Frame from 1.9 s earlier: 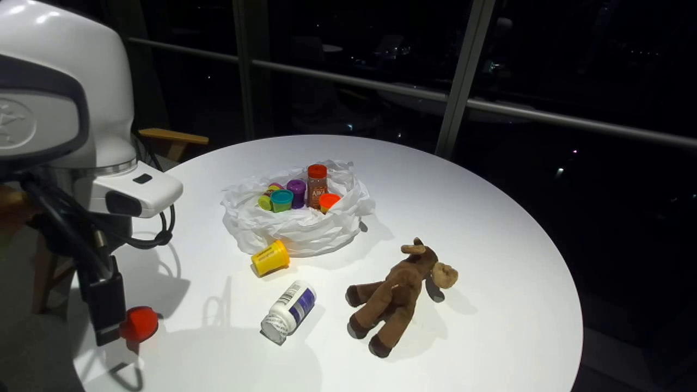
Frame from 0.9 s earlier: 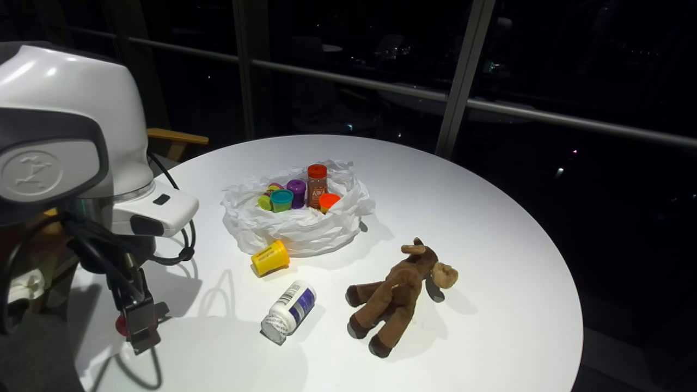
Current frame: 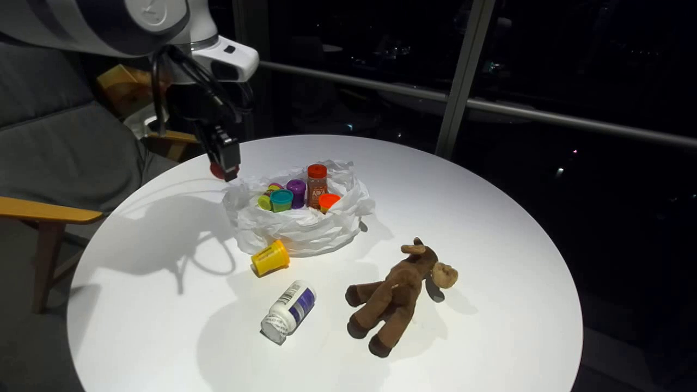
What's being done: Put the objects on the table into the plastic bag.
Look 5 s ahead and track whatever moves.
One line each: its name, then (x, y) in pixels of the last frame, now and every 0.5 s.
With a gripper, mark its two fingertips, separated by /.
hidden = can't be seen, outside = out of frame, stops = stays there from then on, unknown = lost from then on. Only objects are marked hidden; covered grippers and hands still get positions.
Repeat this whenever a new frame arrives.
small red toy: (223, 168) (250, 182) (273, 195) (268, 206) (265, 213) hidden hidden hidden hidden hidden hidden
green tub with teal lid: (282, 203) (289, 201) (295, 201) stops
gripper: (230, 179)/(218, 166) (251, 196)/(240, 186) (288, 193)/(277, 183) (296, 189)/(285, 179) (302, 179)/(282, 161) (299, 167)/(279, 148) (263, 209)/(245, 185) (228, 253)/(205, 228) (242, 266)/(215, 243) (271, 264)/(245, 242) (275, 269)/(259, 255)

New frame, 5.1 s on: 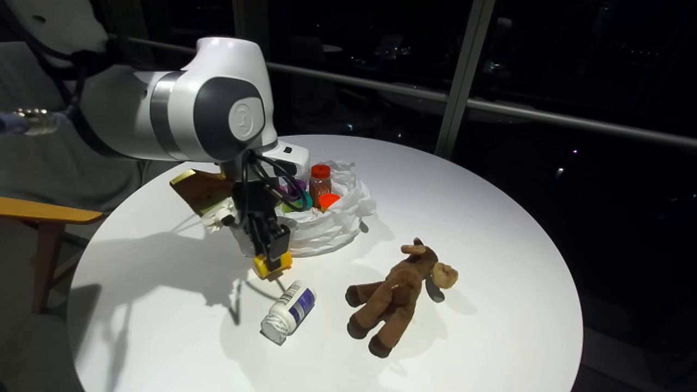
yellow plastic tub: (272, 262) (269, 257) (267, 221) (265, 183) (286, 186) (309, 191) (315, 196) (307, 199) (299, 203) (293, 201) (301, 199)
green tub with teal lid: (297, 203) (297, 203) (297, 203) (297, 203) (297, 203) (297, 203) (295, 203) (290, 203) (284, 203) stops
gripper: (274, 268)/(262, 257) (270, 266)/(260, 256) (253, 176)/(243, 168) (263, 181)/(252, 174) (310, 198)/(298, 192) (322, 199)/(311, 193) (318, 197)/(307, 191) (307, 200)/(297, 194) (302, 209)/(291, 203) (291, 211)/(282, 204) (302, 207)/(292, 199)

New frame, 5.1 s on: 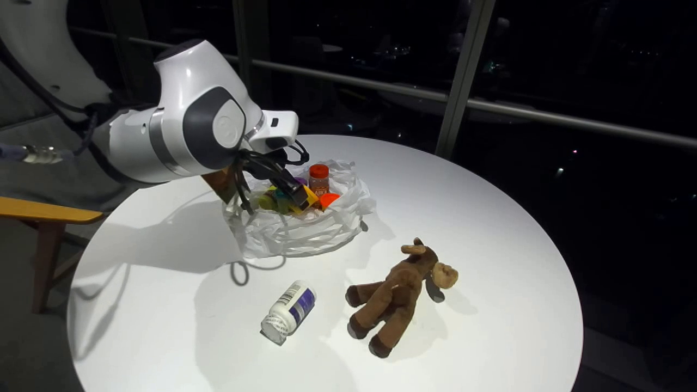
white bottle with purple label: (290, 310) (290, 310) (290, 310) (290, 310) (290, 310) (290, 310) (289, 311) (289, 289) (291, 251) (258, 183) (273, 190)
gripper: (303, 207)/(293, 199) (315, 192)/(292, 176) (294, 197)/(271, 175) (268, 241)/(236, 217) (281, 294)/(238, 273) (269, 315)/(224, 293) (282, 326)/(239, 304) (296, 325)/(272, 312) (300, 278)/(278, 267) (252, 189)/(235, 177) (273, 205)/(261, 192)

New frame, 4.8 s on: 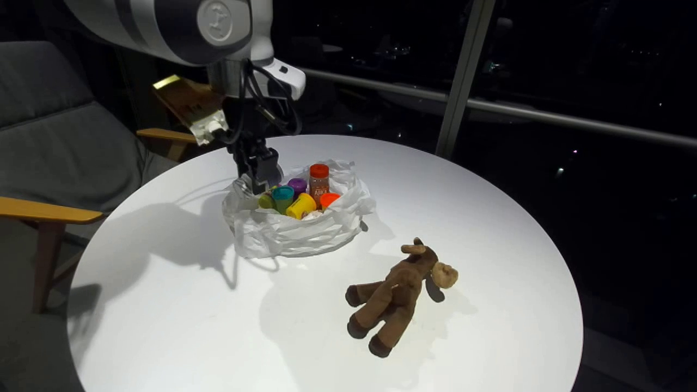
white bottle with purple label: (259, 180) (293, 205) (304, 216) stops
brown plush moose: (400, 294) (400, 294) (400, 294) (400, 294) (400, 294) (400, 294) (402, 295) (412, 281) (412, 177) (310, 115) (242, 125)
gripper: (259, 192)/(245, 180) (287, 220)/(276, 207) (313, 215)/(295, 193) (371, 173)/(343, 152) (404, 236)/(366, 213) (419, 289)/(373, 266) (422, 303)/(388, 286) (418, 282)/(410, 278) (434, 170)/(428, 168) (298, 81)/(294, 79) (240, 117)/(236, 114)

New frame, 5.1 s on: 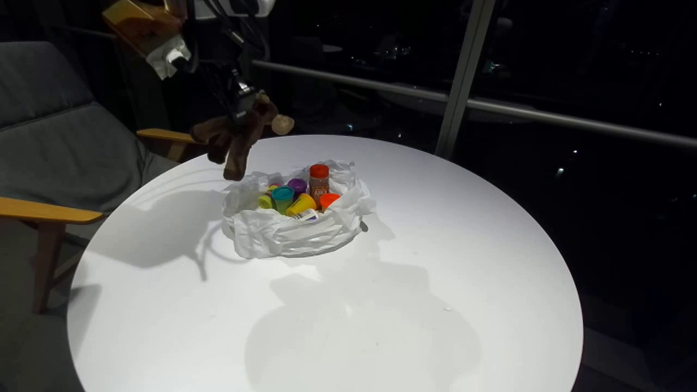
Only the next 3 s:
brown plush moose: (242, 132) (261, 156) (278, 183) (283, 187) stops
gripper: (240, 125)/(237, 122) (263, 150)/(260, 148) (280, 175)/(277, 172) (305, 192)/(301, 189) (314, 166)/(295, 154) (316, 116)/(279, 99) (218, 100)/(182, 80)

